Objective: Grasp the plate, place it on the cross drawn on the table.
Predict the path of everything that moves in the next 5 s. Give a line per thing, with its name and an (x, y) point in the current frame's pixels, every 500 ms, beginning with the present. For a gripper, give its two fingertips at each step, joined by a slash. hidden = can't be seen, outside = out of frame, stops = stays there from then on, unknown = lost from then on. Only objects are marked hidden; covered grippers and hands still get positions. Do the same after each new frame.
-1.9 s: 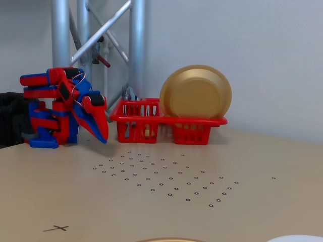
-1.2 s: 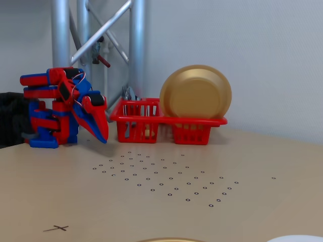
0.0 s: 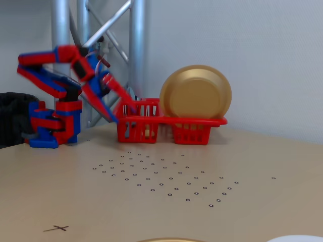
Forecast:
gold plate: (196, 98) (196, 98) (196, 98) (196, 98) (196, 97) (196, 97) (194, 97) (194, 93) (198, 79) (200, 63) (193, 54)
gripper: (126, 120)/(125, 119) (151, 93)/(158, 85) (160, 88)/(171, 78) (172, 102)/(185, 93) (181, 110)/(192, 103) (186, 102)/(186, 102) (186, 99)/(186, 98) (190, 92)/(190, 92) (199, 69)/(199, 69) (201, 64)/(201, 64) (175, 53)/(175, 53)

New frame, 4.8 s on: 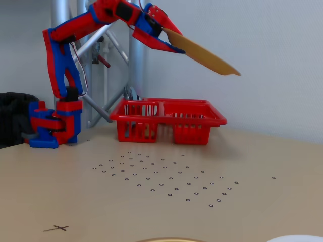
gold plate: (201, 53) (177, 54) (139, 62) (99, 111) (83, 145) (67, 178) (57, 188) (58, 210) (80, 233) stops
gripper: (186, 56)/(186, 56) (164, 62)/(164, 62) (113, 58)/(113, 58) (86, 106)/(85, 106) (70, 137)/(70, 136) (56, 157)/(56, 157) (43, 173)/(42, 173) (39, 201)/(30, 200) (52, 179)/(36, 177) (96, 118)/(89, 116) (120, 78)/(120, 78)

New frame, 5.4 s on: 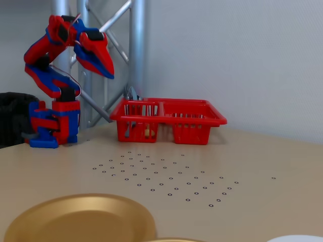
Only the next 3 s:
gripper: (118, 79)/(118, 79) (117, 92)/(117, 92) (113, 115)/(113, 115) (111, 140)/(111, 140) (114, 140)/(114, 140) stops

